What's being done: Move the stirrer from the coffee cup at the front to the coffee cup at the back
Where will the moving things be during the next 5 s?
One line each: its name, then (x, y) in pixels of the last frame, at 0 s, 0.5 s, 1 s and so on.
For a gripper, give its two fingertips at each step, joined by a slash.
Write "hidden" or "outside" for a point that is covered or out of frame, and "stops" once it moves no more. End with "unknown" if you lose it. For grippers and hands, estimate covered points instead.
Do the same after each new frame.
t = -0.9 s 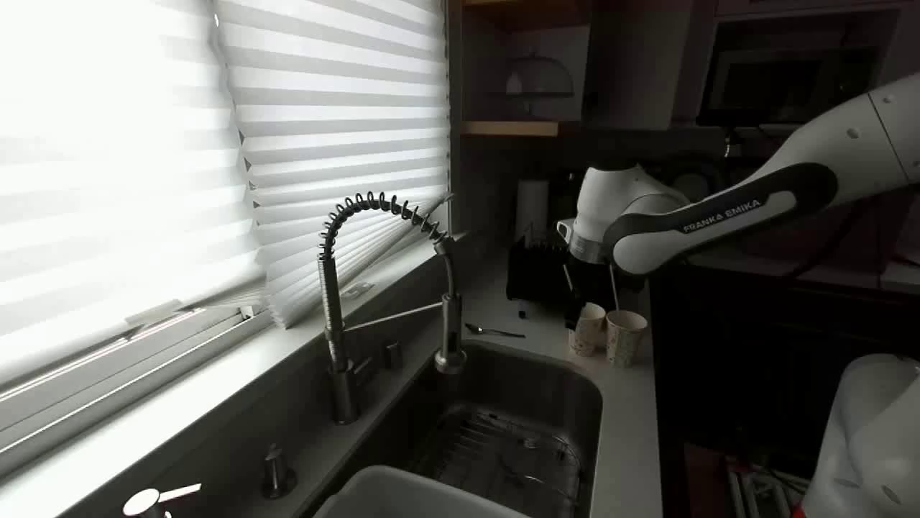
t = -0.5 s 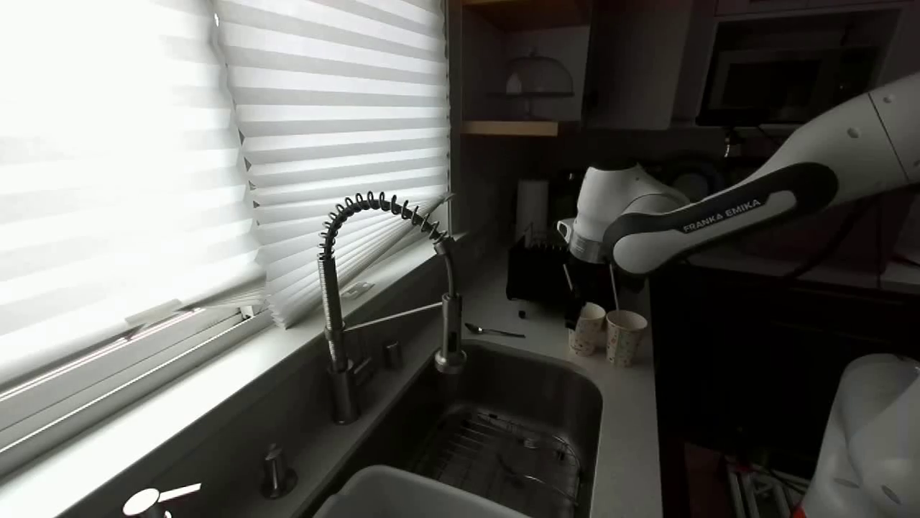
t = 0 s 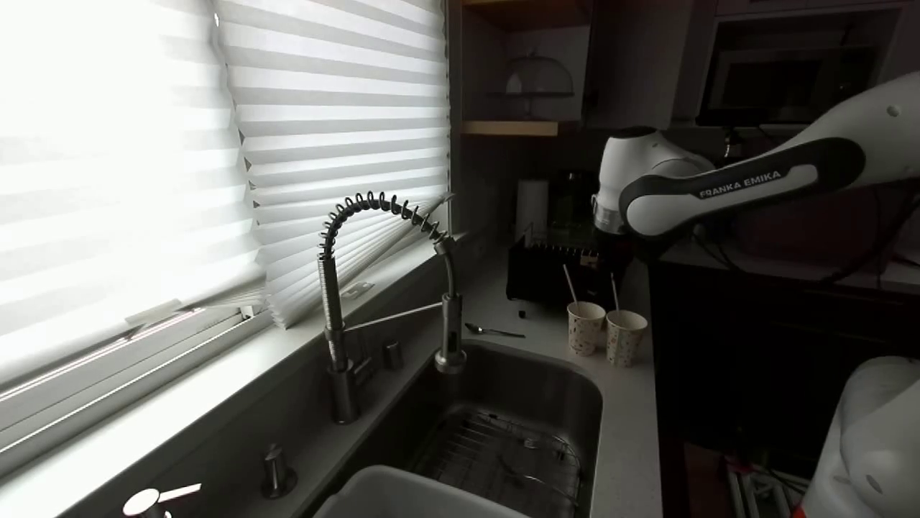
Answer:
gripper: (616, 281)/(594, 300) (648, 266)/(620, 280) (651, 261)/(621, 274) (641, 266)/(612, 276) (626, 276)/(608, 283) (616, 281)/(613, 282) (623, 278)/(605, 285) (627, 273)/(599, 283) (614, 275)/(603, 280) (611, 273)/(605, 275) (608, 270)/(606, 270)

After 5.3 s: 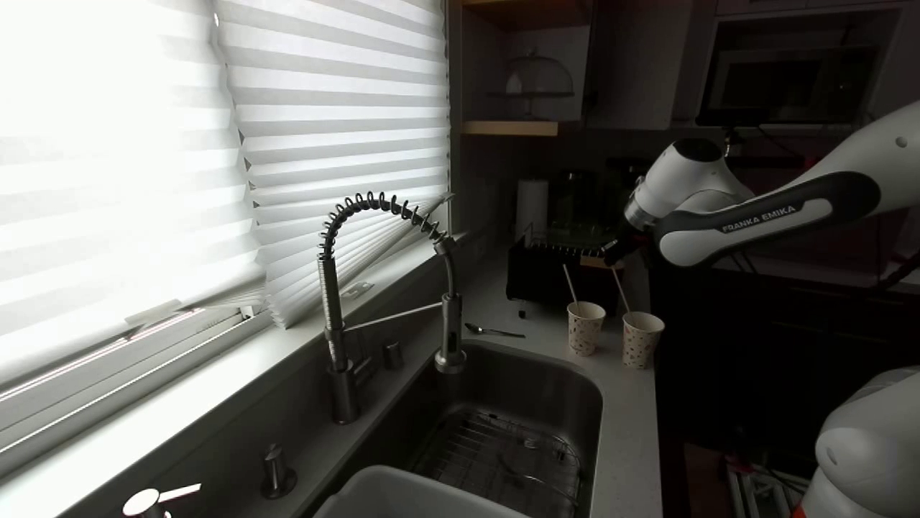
thin wooden stirrer: (628, 308) (630, 280) (616, 262) (600, 246) (584, 264) (575, 280) (572, 291) (573, 296) (575, 300) stops
gripper: (608, 263)/(607, 264) (613, 238)/(612, 239) (607, 212)/(606, 212) (592, 201)/(591, 201) (575, 222)/(573, 222) (566, 241)/(565, 242) (565, 251)/(563, 251) (570, 253)/(560, 256) (583, 244)/(556, 252) (601, 247)/(573, 256) (625, 243)/(596, 252)

